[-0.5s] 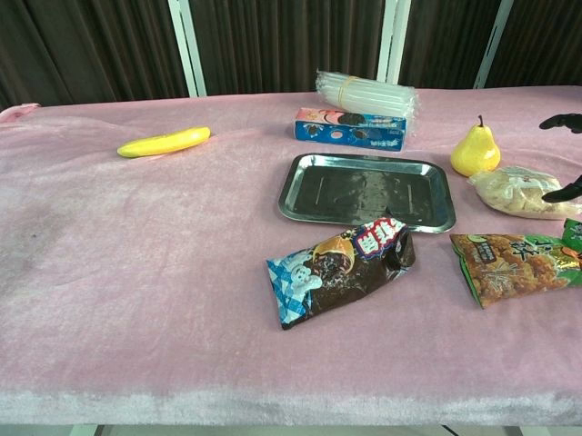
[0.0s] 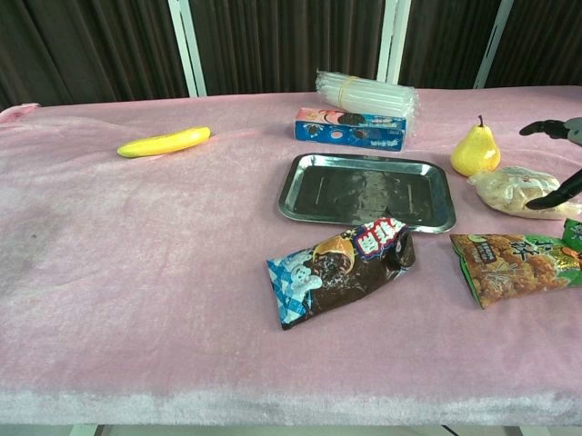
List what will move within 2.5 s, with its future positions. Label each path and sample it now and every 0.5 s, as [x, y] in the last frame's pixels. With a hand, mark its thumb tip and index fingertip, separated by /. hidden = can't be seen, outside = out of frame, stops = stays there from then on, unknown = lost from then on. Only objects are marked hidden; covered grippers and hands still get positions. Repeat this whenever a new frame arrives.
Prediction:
bread in clear plastic bag: [525, 193] [523, 197] [537, 196] [487, 140] [385, 177] [374, 201]
yellow pear: [476, 152] [468, 152] [458, 144] [460, 150] stops
five-fingered robot hand: [527, 205]/[520, 133] [489, 214]/[479, 144] [500, 191]/[499, 167] [465, 118]/[473, 81] [399, 134]/[400, 39] outside

